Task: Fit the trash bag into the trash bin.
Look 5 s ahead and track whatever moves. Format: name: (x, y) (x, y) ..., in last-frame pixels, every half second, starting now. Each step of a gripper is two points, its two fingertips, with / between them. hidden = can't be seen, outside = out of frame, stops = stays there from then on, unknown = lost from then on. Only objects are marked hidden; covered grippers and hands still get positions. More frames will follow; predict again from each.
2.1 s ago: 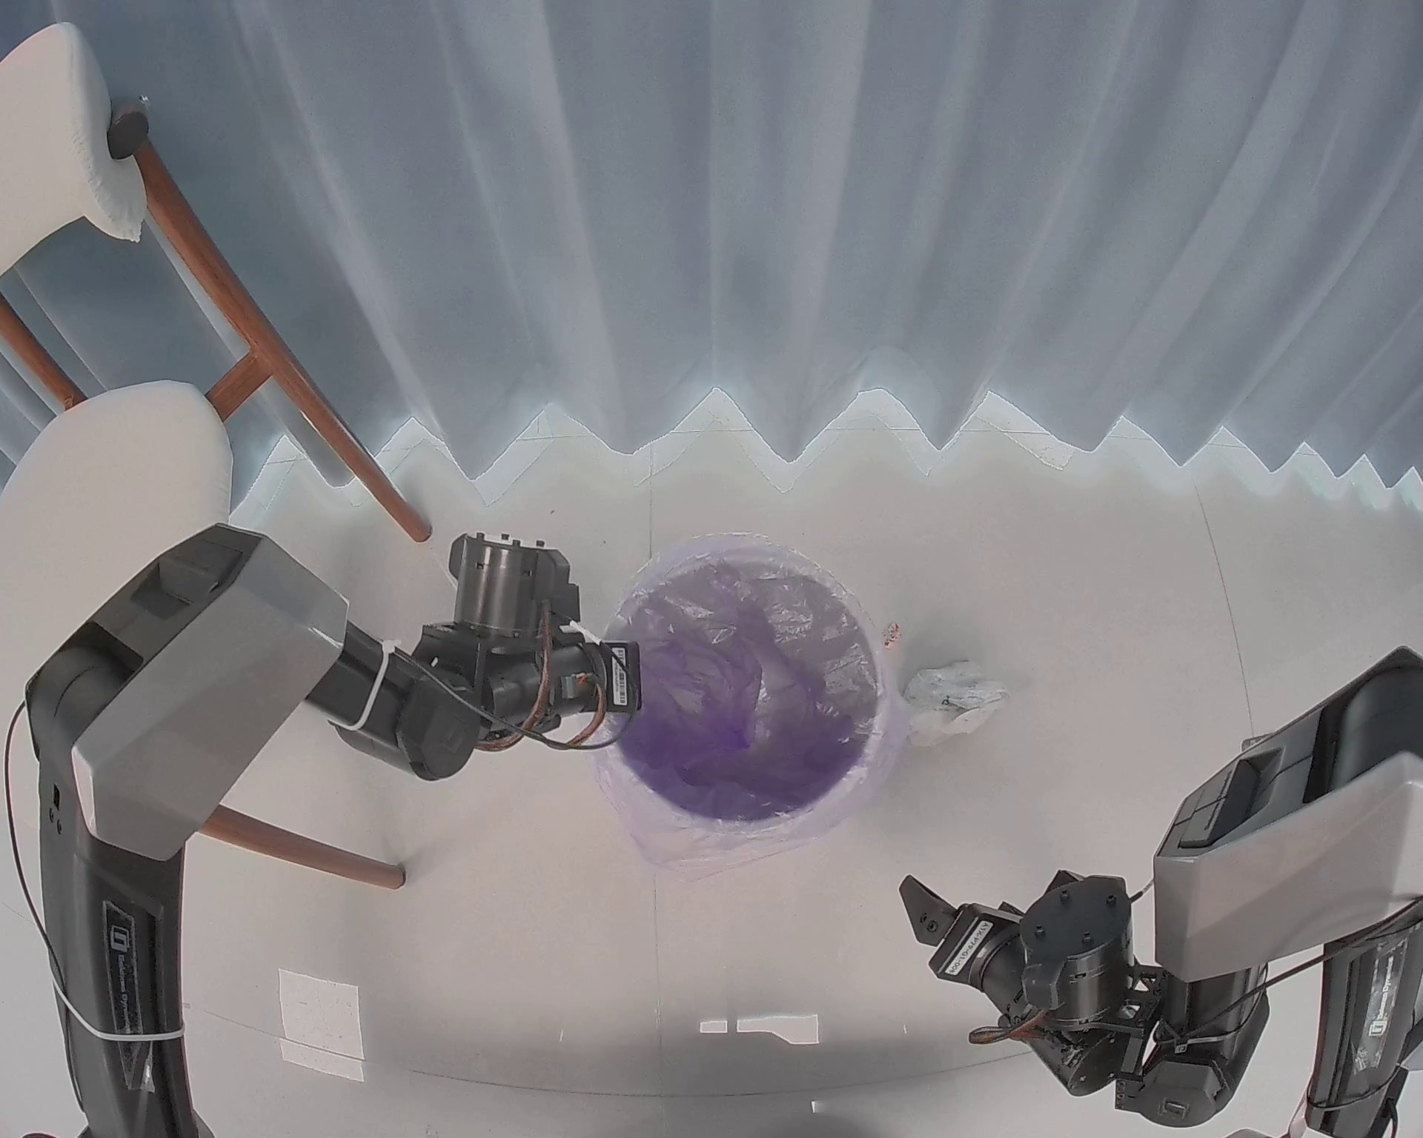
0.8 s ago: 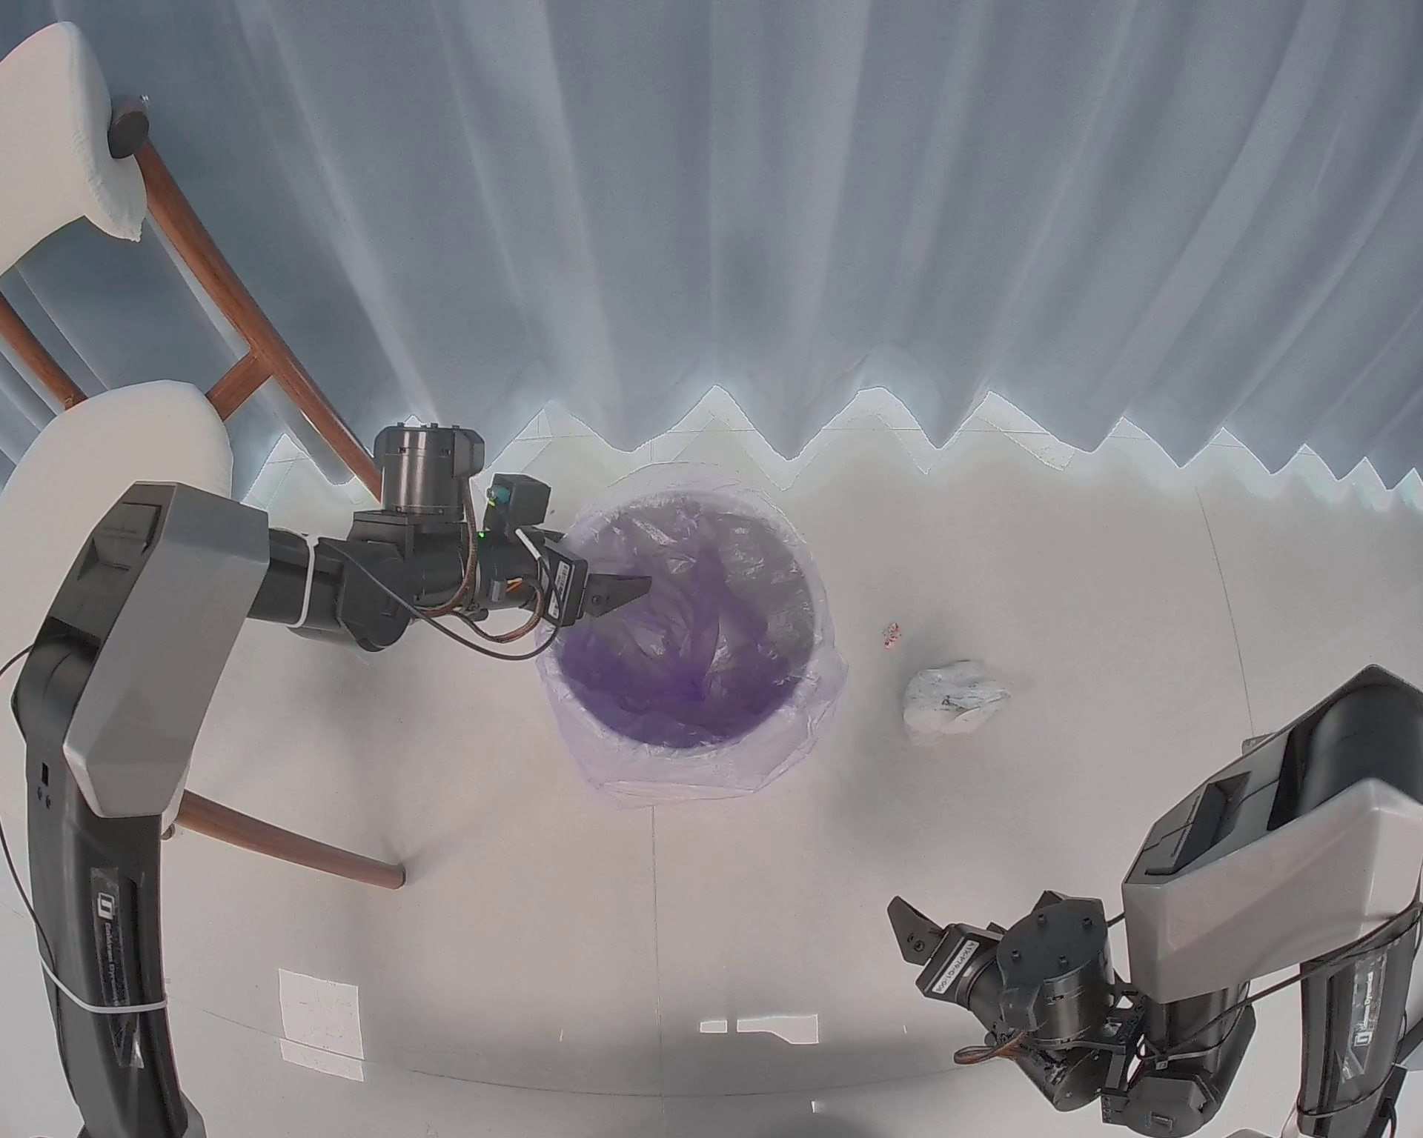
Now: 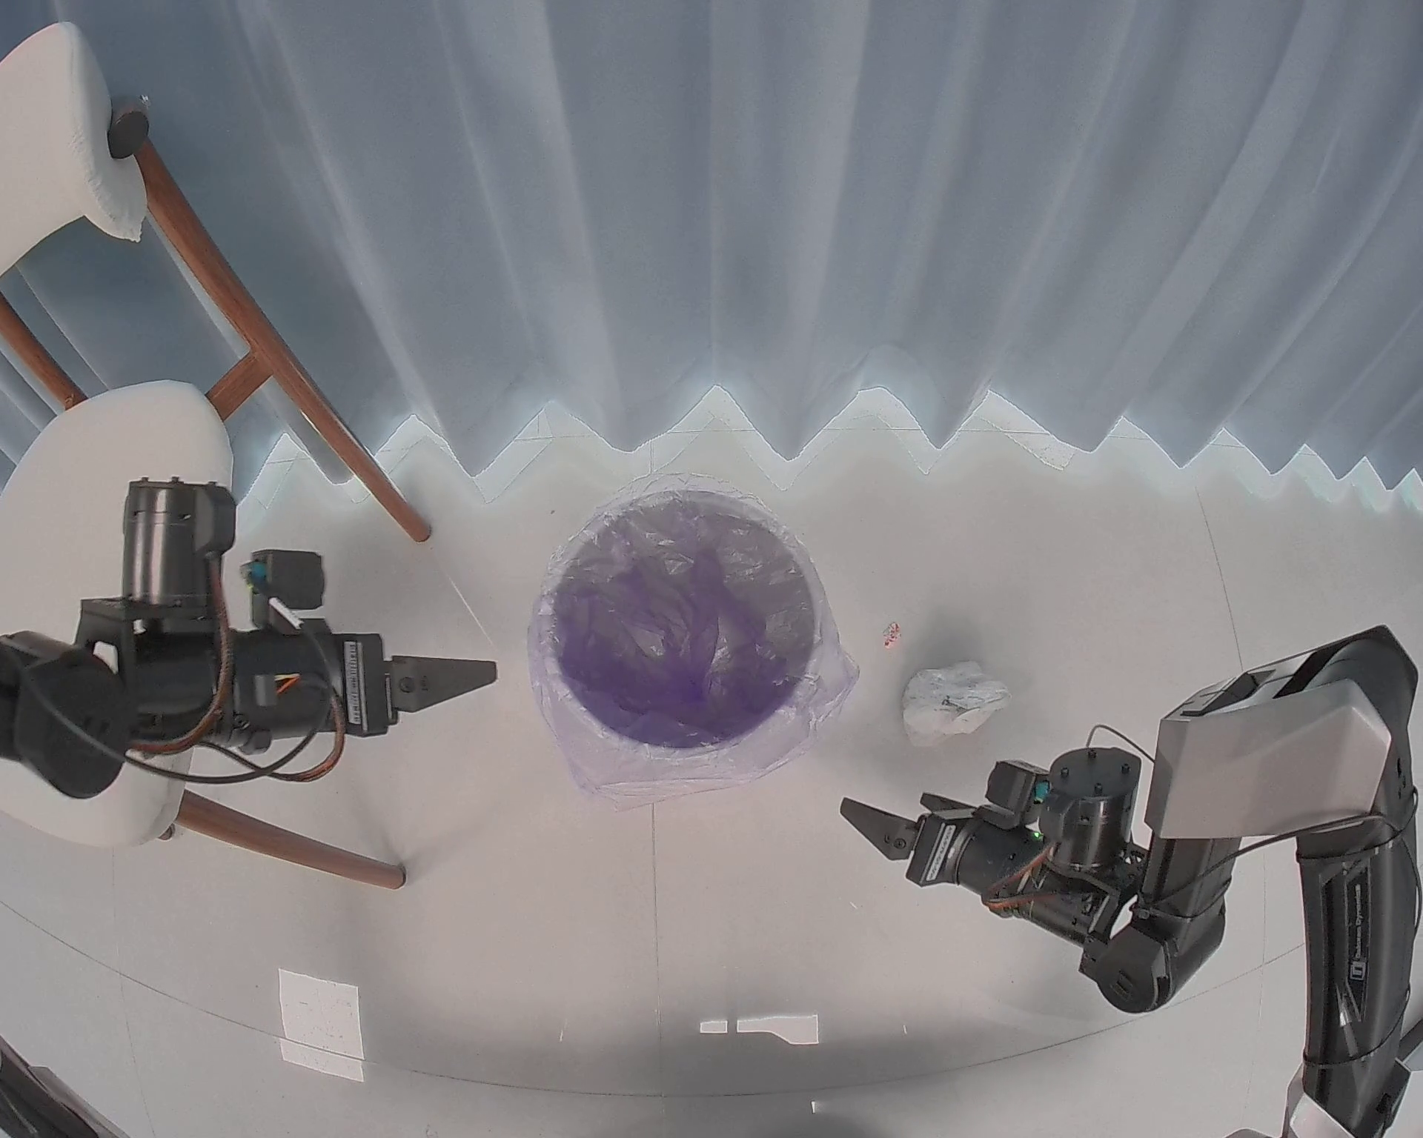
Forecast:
robot's left gripper: (402, 671)/(491, 675) (309, 737)/(393, 715) (297, 766)/(380, 744) (292, 781)/(376, 760) (291, 782)/(374, 761) (281, 798)/(364, 778) (265, 807)/(346, 787) (242, 792)/(318, 767) (212, 806)/(275, 773) (203, 872)/(257, 863) (212, 916)/(267, 921)
robot's right gripper: (846, 815)/(923, 811) (831, 742)/(904, 730) (820, 713)/(891, 703) (849, 702)/(853, 702) (842, 734)/(846, 734) (833, 729)/(837, 730) (809, 726)/(874, 742) (865, 801)/(940, 814) (1039, 734)/(1115, 766) (1135, 730)/(1200, 766) (1072, 674)/(1156, 716)

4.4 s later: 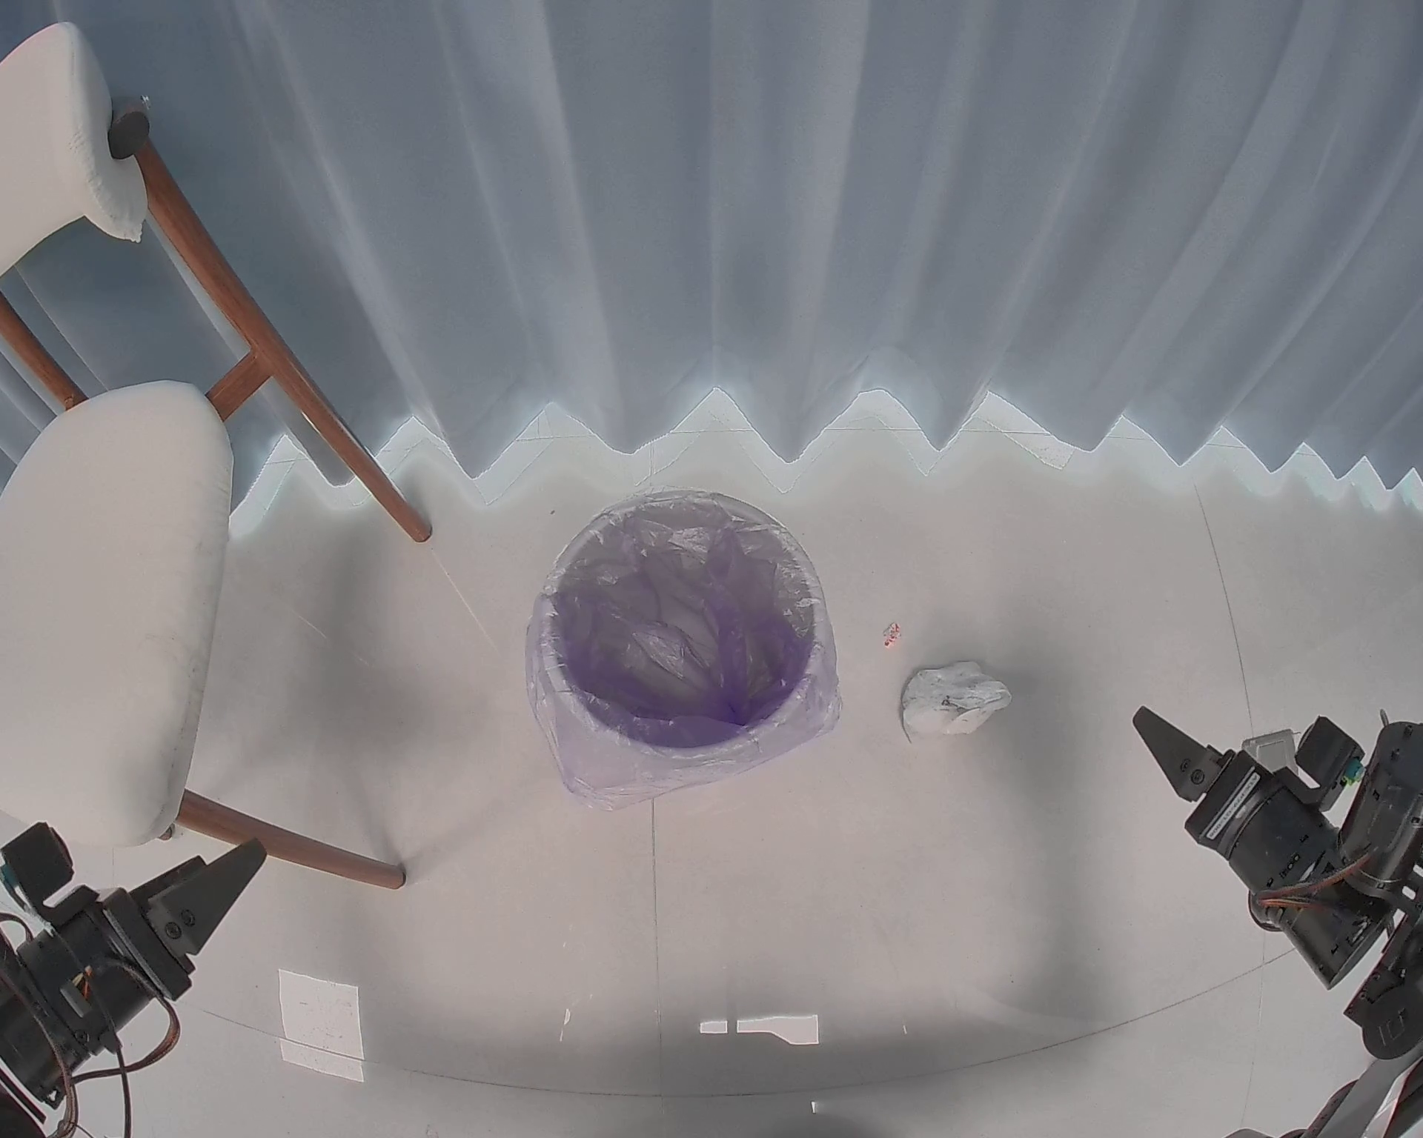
crumpled white plastic wrapper: (954, 700) (954, 700) (954, 700) (954, 700) (954, 700) (954, 700) (954, 700) (951, 701) (942, 704) (957, 718) (1004, 762)
robot's left gripper: (203, 863)/(258, 850) (210, 907)/(265, 909) (205, 920)/(261, 928) (200, 943)/(260, 954) (188, 986)/(249, 1016) (137, 985)/(233, 1058) (101, 970)/(202, 1038) stops
robot's right gripper: (1138, 725)/(1201, 763) (1089, 684)/(1169, 728) (1019, 690)/(1107, 711) (975, 721)/(1052, 696) (987, 716)/(1049, 670) (961, 716)/(1014, 661) (973, 716)/(1023, 662) (952, 747)/(999, 691) (969, 720)/(976, 712) (984, 737)/(990, 731) (1034, 782)/(1040, 778)

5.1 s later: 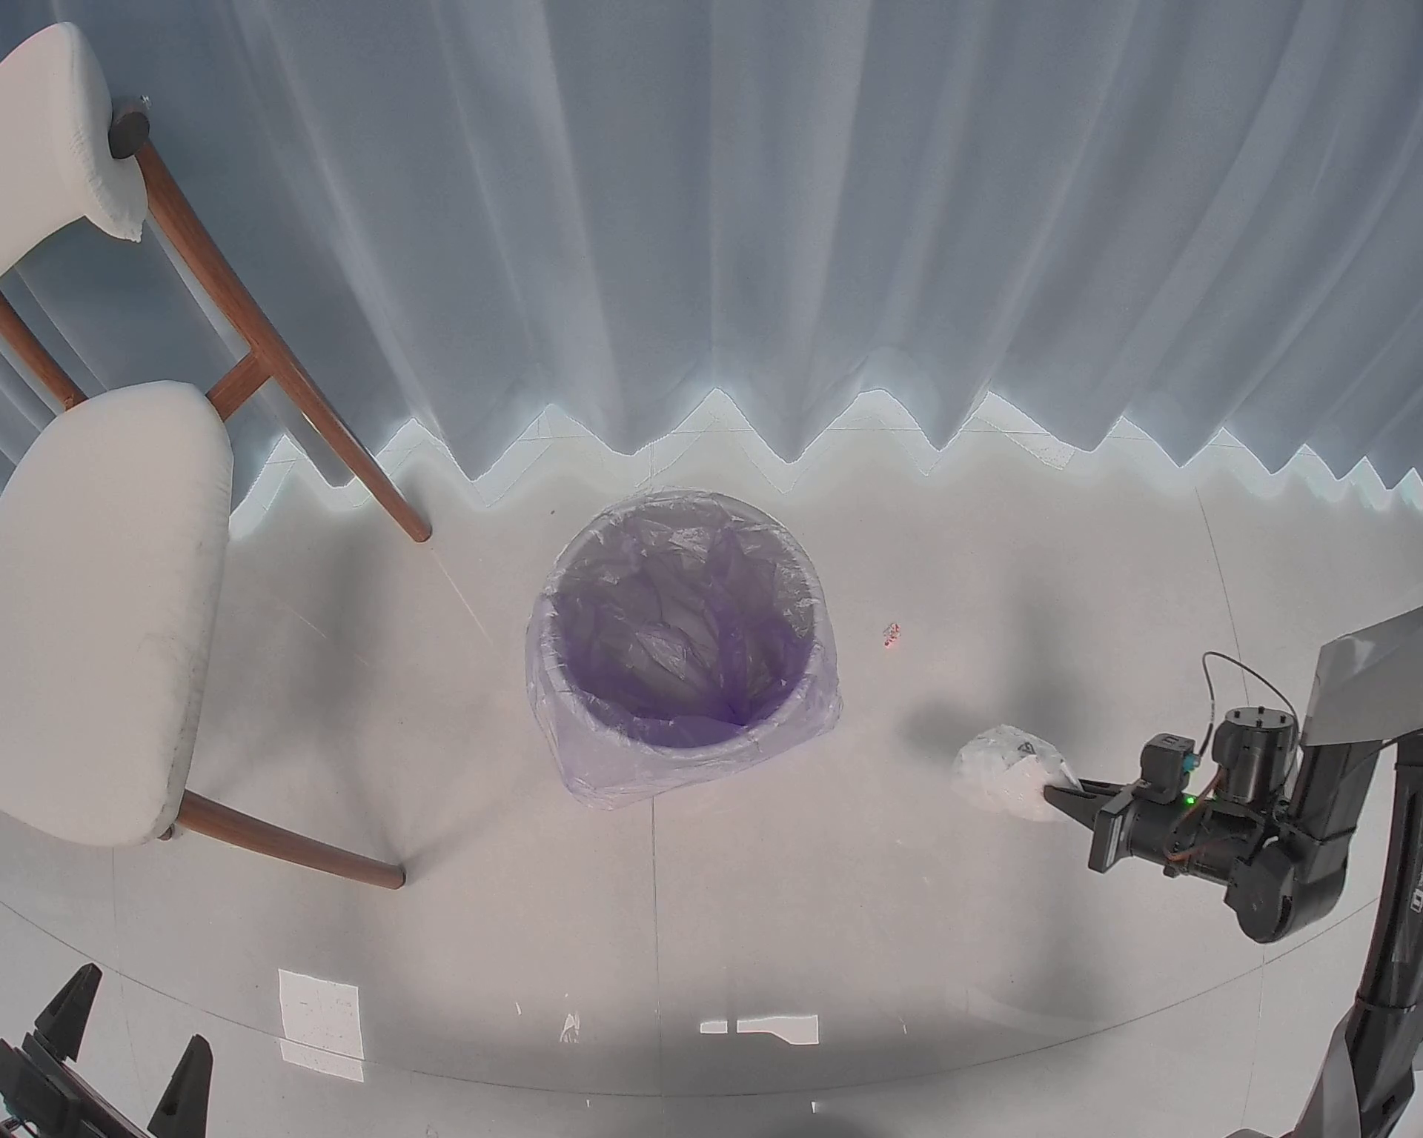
round trash bin: (685, 631) (684, 607) (683, 583) (683, 557) (687, 600) (688, 665) (687, 714) (732, 791) (742, 801) stops
purple trash bag: (680, 645) (679, 622) (679, 600) (679, 575) (683, 615) (684, 676) (683, 720) (725, 791) (736, 799) stops
crumpled white plastic wrapper: (1014, 771) (946, 768) (879, 766) (825, 757) (791, 763) (783, 777) (787, 787) (796, 794) (798, 822) (764, 804) (754, 800)
robot's right gripper: (1048, 800)/(1054, 796) (1076, 813)/(1083, 810) (942, 790)/(951, 785) (852, 790)/(861, 786) (843, 806)/(853, 802) (837, 828)/(847, 823) (838, 832)/(848, 827) (843, 837)/(853, 833) (849, 873)/(859, 868) (799, 845)/(808, 842) (782, 838)/(795, 834)

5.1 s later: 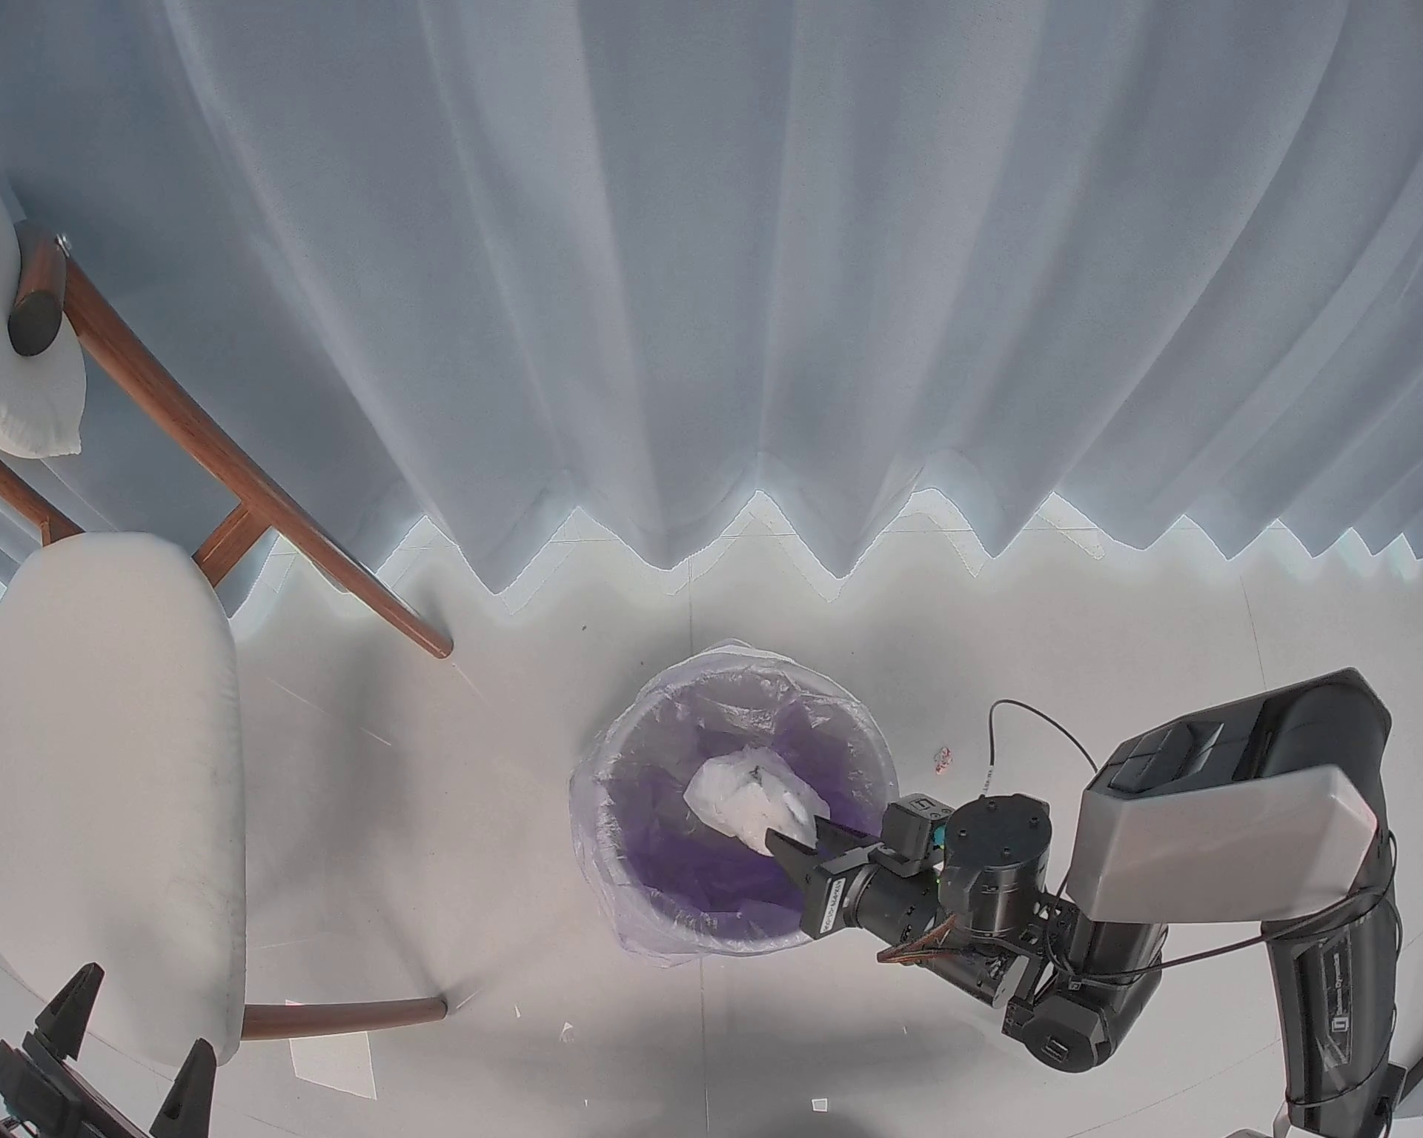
robot's left gripper: (102, 969)/(206, 1044) (101, 969)/(206, 1044) (101, 969)/(206, 1044) (103, 969)/(207, 1045) (95, 961)/(199, 1038) (132, 981)/(243, 1089) (76, 960)/(176, 1015) stops
robot's right gripper: (772, 841)/(804, 831) (745, 852)/(842, 824) (783, 752)/(885, 732) (983, 596)/(1072, 601) (1204, 517)/(1274, 544) (1299, 502)/(1363, 530) (1350, 613)/(1408, 606) (1313, 879)/(1382, 802) (1251, 1076)/(1328, 948) (1298, 1019)/(1376, 918) (1327, 971)/(1399, 908)

